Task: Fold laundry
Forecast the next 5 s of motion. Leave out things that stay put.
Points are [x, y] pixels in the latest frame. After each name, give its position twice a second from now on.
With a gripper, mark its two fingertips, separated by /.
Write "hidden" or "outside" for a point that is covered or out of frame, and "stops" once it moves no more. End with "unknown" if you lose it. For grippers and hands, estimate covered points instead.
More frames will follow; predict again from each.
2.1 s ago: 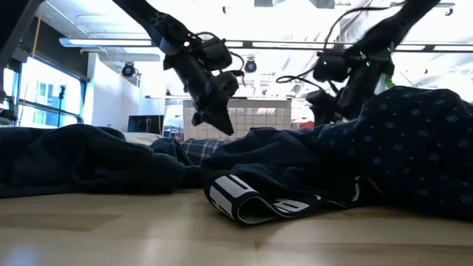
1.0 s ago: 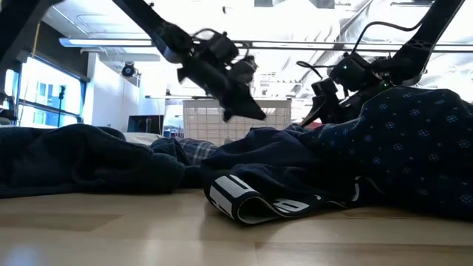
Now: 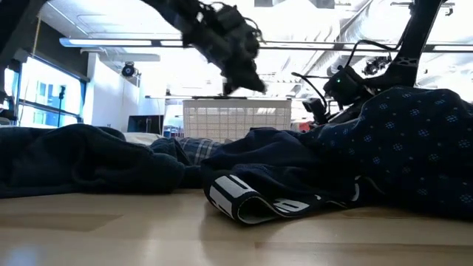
blue plaid shorts: [244, 149] [248, 125] [249, 115] [249, 115] [249, 114] [250, 113] [250, 113] [255, 112] [259, 109] [251, 104] [239, 81]
robot's left gripper: [263, 91]/[263, 91] [231, 56]/[231, 56] [242, 58]/[243, 54] [234, 75]/[234, 76] [222, 82]/[229, 86] [234, 92]/[239, 92] [237, 100]/[245, 105] [250, 105]/[264, 117] [256, 100]/[266, 108] [255, 92]/[256, 93] [225, 56]/[225, 56]
robot's right gripper: [295, 157]/[297, 159] [274, 86]/[274, 86] [271, 80]/[271, 80] [271, 80]/[271, 80] [271, 79]/[271, 79] [271, 77]/[271, 77] [271, 77]/[271, 77] [271, 77]/[271, 77] [271, 73]/[271, 73] [272, 67]/[272, 74] [282, 49]/[281, 70]

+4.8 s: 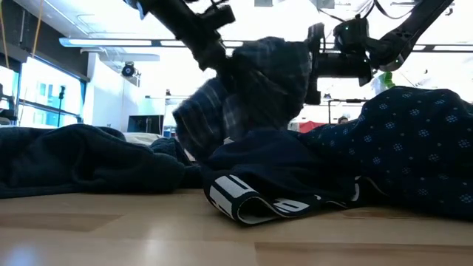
blue plaid shorts: [242, 98] [233, 56] [235, 71] hidden hidden hidden hidden hidden hidden hidden hidden
navy dotted shirt: [403, 151] [403, 151] [403, 151] [403, 151] [403, 151] [403, 151] [403, 151] [403, 151] [404, 149] [401, 151] [394, 158]
navy briefs with lettered waistband: [281, 175] [281, 175] [281, 175] [281, 175] [281, 175] [281, 175] [281, 175] [281, 175] [281, 175] [285, 174] [296, 172]
robot's left gripper: [237, 73]/[237, 74] [219, 25]/[219, 25] [226, 36]/[226, 36] [228, 104]/[229, 109] [228, 66]/[233, 72] [215, 24]/[220, 20] [209, 36]/[214, 30] [223, 22]/[230, 12] [229, 3]/outside [198, 8]/outside [177, 4]/outside
robot's right gripper: [279, 54]/[278, 74] [282, 43]/[280, 64] [278, 48]/[280, 72] [283, 31]/[284, 56] [285, 43]/[287, 66] [300, 57]/[306, 72] [327, 78]/[329, 90] [384, 134]/[384, 145] [388, 162]/[388, 163] [335, 72]/[335, 72] [337, 55]/[342, 58]

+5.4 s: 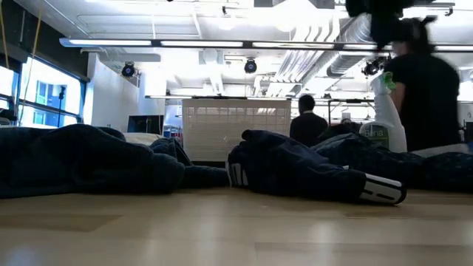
navy dotted shirt: [388, 164] [387, 162] [383, 163] [381, 164] [379, 149] [336, 110] [304, 94] [264, 85] [257, 84] [259, 86] [261, 83]
robot's left gripper: [172, 2]/outside outside outside outside outside outside outside outside outside [234, 5]/outside [261, 25]/[277, 10]
robot's right gripper: [372, 44]/[377, 56] outside [307, 41]/[308, 49] outside/[436, 129] [411, 166]/[404, 165] outside outside outside outside stops

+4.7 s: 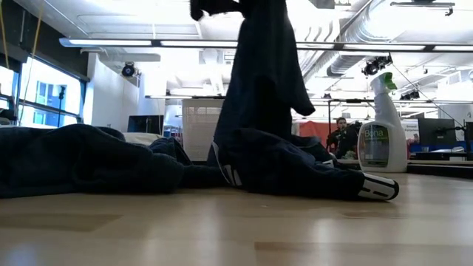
navy dotted shirt: [260, 87] [262, 80] [249, 78] [185, 88] [157, 113] [158, 115] [187, 88] [249, 56] [282, 73] [260, 73] [218, 37]
robot's left gripper: [245, 9]/outside [270, 31]/[279, 21] outside outside [128, 20]/[128, 20] [131, 23]/[131, 23] outside outside outside outside outside
robot's right gripper: outside outside outside [266, 34]/[273, 42] [278, 122]/[281, 128] [249, 152]/[248, 149] [279, 76]/[279, 76] outside outside outside outside

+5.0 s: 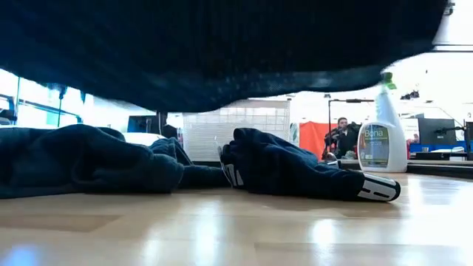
navy dotted shirt: [218, 37] [129, 85] [262, 144] [262, 152] [261, 161] [258, 172] [255, 182] [255, 182] [262, 182] [288, 183] [290, 181]
dark teal sweatshirt: [89, 160] [89, 160] [89, 160] [89, 160] [89, 160] [89, 160] [89, 160] [89, 160] [80, 161] [43, 165] [43, 165]
robot's left gripper: outside outside [184, 21]/[184, 21] [186, 1]/[186, 1] [174, 99]/[174, 99] [187, 115]/[188, 115] [181, 88]/[186, 85] [151, 64]/[151, 57] [103, 155]/[112, 149] [16, 120]/[20, 118] [149, 154]/[160, 146]
robot's right gripper: outside outside [355, 4]/[355, 4] outside [342, 97]/[342, 97] [330, 114]/[335, 113] [304, 69]/[313, 76] [322, 117]/[325, 125] [376, 177]/[378, 180] [405, 162]/[407, 162] [367, 99]/[369, 104]

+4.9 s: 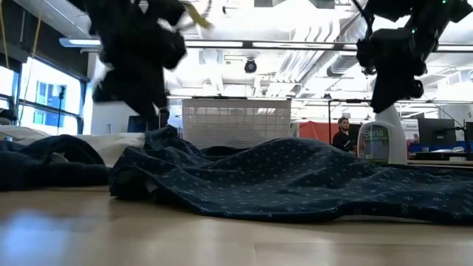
navy dotted shirt: [288, 183] [296, 174] [334, 142] [331, 146] [355, 145] [357, 149] [360, 151] [368, 151] [372, 152] [366, 154] [358, 157]
navy briefs with lettered waistband: hidden hidden [325, 164] [325, 164] [315, 164] [263, 166] [215, 167] [183, 165] [106, 164] [20, 164] [22, 163]
robot's left gripper: [153, 123]/[162, 112] [237, 119]/[238, 117] [323, 50]/[323, 50] [339, 25]/[339, 24] [282, 99]/[287, 90] [275, 166]/[284, 162] [174, 142]/[174, 142] [150, 130]/[150, 127] [110, 173]/[106, 174] [50, 75]/[51, 67] [185, 89]/[188, 85]
robot's right gripper: [372, 108]/[375, 112] [343, 59]/[341, 70] [343, 61]/[342, 80] [333, 88]/[333, 88] [379, 71]/[379, 71] [379, 72]/[379, 72] [382, 74]/[382, 74] [385, 75]/[385, 75] [393, 79]/[393, 79] [391, 66]/[391, 66] outside

